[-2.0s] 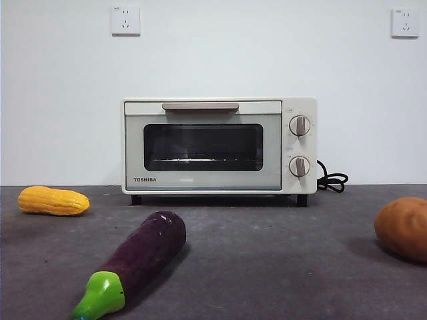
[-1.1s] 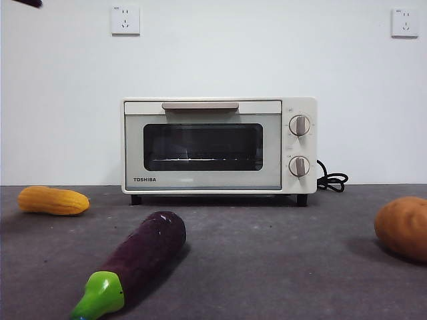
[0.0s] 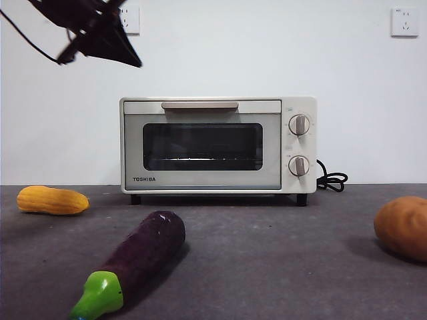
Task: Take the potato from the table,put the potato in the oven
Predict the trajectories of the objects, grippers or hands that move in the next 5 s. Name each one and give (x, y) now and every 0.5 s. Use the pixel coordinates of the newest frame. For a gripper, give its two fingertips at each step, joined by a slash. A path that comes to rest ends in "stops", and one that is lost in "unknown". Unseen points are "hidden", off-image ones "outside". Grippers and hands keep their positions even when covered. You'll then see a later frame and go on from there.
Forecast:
oven door with glass window: (203, 145) (203, 145) (203, 145) (203, 145) (203, 145) (201, 146) (199, 154) (199, 162) (199, 160) (197, 191) (197, 193)
left gripper: (139, 67)/(141, 64) (162, 85)/(164, 83) (164, 85)/(166, 82) (175, 90)/(177, 88) (177, 102)/(179, 100) (177, 107)/(180, 105) (167, 132)/(171, 130) (143, 154)/(147, 154) (137, 171)/(140, 170) (128, 174)/(132, 173) (141, 97)/(145, 97)

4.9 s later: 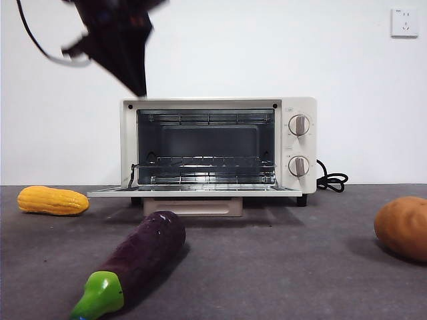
brown potato: (408, 229) (408, 229) (408, 229) (410, 229) (387, 215) (272, 153) (205, 115) (202, 142) (203, 143) (202, 143) (200, 146)
right gripper: outside (398, 39)/(426, 46) (361, 175)/(426, 176) (368, 225)/(426, 224) (364, 214)/(400, 215) (255, 141)/(290, 160) (193, 99)/(223, 124) (190, 129)/(219, 149) (190, 131)/(220, 149) (189, 131)/(220, 148) (178, 134)/(219, 155)

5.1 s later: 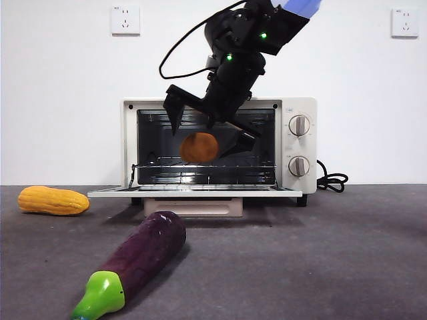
oven door with glass window: (197, 193) (197, 193) (197, 193) (197, 193) (197, 193) (197, 193) (197, 193) (197, 192) (197, 191) (198, 185) (198, 172)
left gripper: outside outside outside outside (58, 179)/(63, 175) (66, 211)/(70, 208) (77, 212)/(80, 208) (85, 207)/(88, 204) (88, 203)/(92, 201) (94, 196)/(97, 194) (103, 181)/(106, 179)
right gripper: (173, 135)/(219, 158) (182, 119)/(237, 133) outside outside outside outside outside outside outside outside outside

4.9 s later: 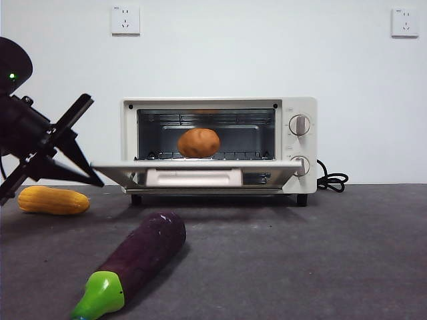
oven door with glass window: (198, 175) (200, 155) (201, 147) stops
left gripper: (101, 187)/(104, 184) (114, 150)/(116, 147) (115, 126)/(118, 123) (116, 104)/(118, 102) (123, 84)/(124, 82) (117, 35)/(119, 33) outside outside outside outside outside

